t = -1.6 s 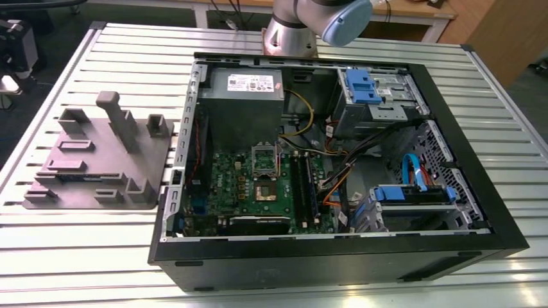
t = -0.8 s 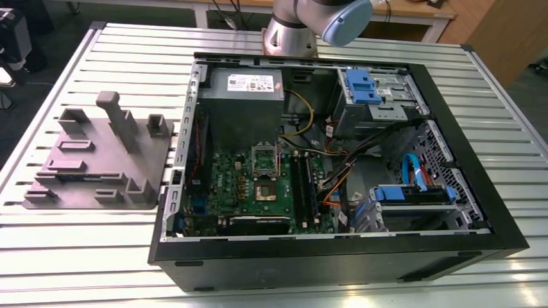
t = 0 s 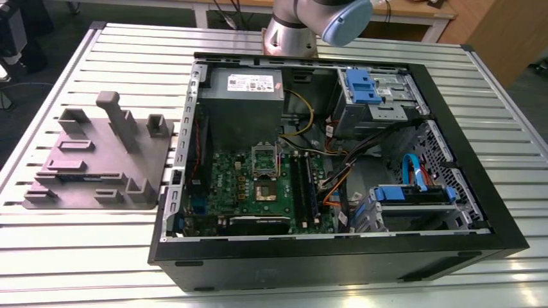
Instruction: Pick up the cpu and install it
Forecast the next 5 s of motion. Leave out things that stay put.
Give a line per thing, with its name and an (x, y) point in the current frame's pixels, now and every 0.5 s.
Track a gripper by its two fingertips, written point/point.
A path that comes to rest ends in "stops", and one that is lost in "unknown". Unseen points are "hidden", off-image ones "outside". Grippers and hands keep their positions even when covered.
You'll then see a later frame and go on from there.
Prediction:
gripper: (23, 82)/outside (21, 79)/outside (18, 76)/outside (17, 75)/outside (16, 73)/outside (14, 71)/outside (12, 69)/outside (10, 66)/outside (6, 62)/outside (2, 57)/outside (5, 57)/outside

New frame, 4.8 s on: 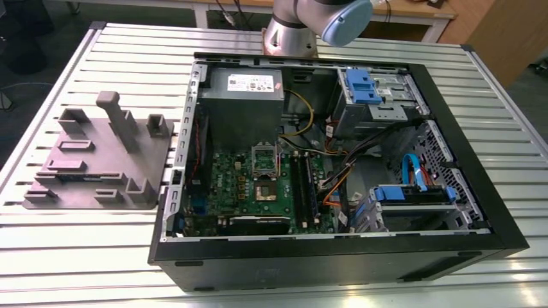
square silver CPU chip: hidden hidden hidden (29, 48) (46, 49) (63, 50) (81, 50) (96, 52) (111, 53) (126, 54) (142, 55)
gripper: (2, 57)/outside (16, 58)/outside (36, 58)/(4, 56) (54, 59)/(23, 57) (71, 60)/(40, 58) (86, 60)/(55, 58) (101, 61)/(70, 59) (113, 61)/(83, 59) (127, 62)/(97, 60) (142, 62)/(112, 60) (159, 63)/(130, 61)

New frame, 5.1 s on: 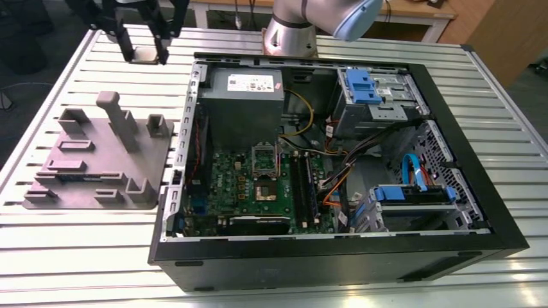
square silver CPU chip: (145, 55) (159, 55) (174, 56) (188, 56) (201, 57) (214, 58) (226, 59) (238, 59) (251, 60) (258, 61) (260, 61)
gripper: (163, 63)/(134, 61) (180, 64)/(151, 62) (194, 64)/(166, 62) (205, 65)/(177, 63) (214, 65)/(186, 63) (228, 65)/(200, 63) (244, 66)/(216, 64) (258, 66)/(231, 64) (272, 67)/(245, 65) stops

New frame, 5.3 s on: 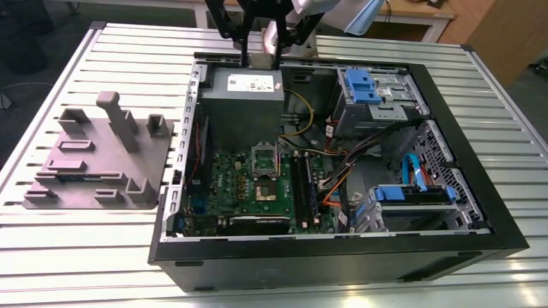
square silver CPU chip: (260, 61) (261, 61) (262, 61) (263, 61) (264, 62) (264, 65) (264, 69) (264, 71) (264, 73) stops
gripper: (275, 67)/(248, 65) (276, 67)/(249, 65) (277, 67)/(250, 65) (277, 67)/(250, 66) (278, 69)/(250, 67) (278, 71)/(250, 69) (278, 75)/(250, 73) (278, 80)/(250, 78) stops

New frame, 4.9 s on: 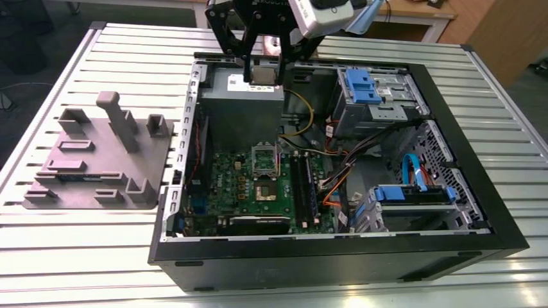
square silver CPU chip: (264, 76) (264, 80) (264, 87) (265, 96) (266, 104) (268, 111) (268, 118) (268, 126) (268, 131) stops
gripper: (278, 82)/(250, 80) (278, 83)/(250, 81) (278, 91)/(250, 90) (280, 101)/(252, 100) (283, 108)/(256, 107) (283, 115)/(256, 114) (283, 124)/(256, 123) (282, 133)/(256, 131) (282, 137)/(256, 136) stops

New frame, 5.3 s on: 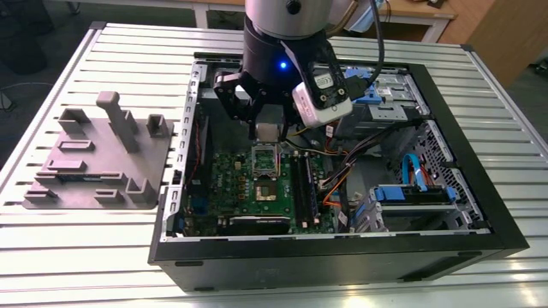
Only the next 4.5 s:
square silver CPU chip: (268, 133) (267, 135) (267, 136) (267, 136) (267, 136) (267, 140) (267, 143) (267, 146) (266, 149) (266, 151)
gripper: (282, 137)/(256, 136) (282, 140)/(256, 139) (282, 142)/(256, 141) (282, 142)/(256, 141) (282, 142)/(256, 141) (282, 145)/(256, 144) (281, 149)/(256, 148) (281, 150)/(256, 149) (280, 154)/(256, 153) (280, 157)/(256, 156)

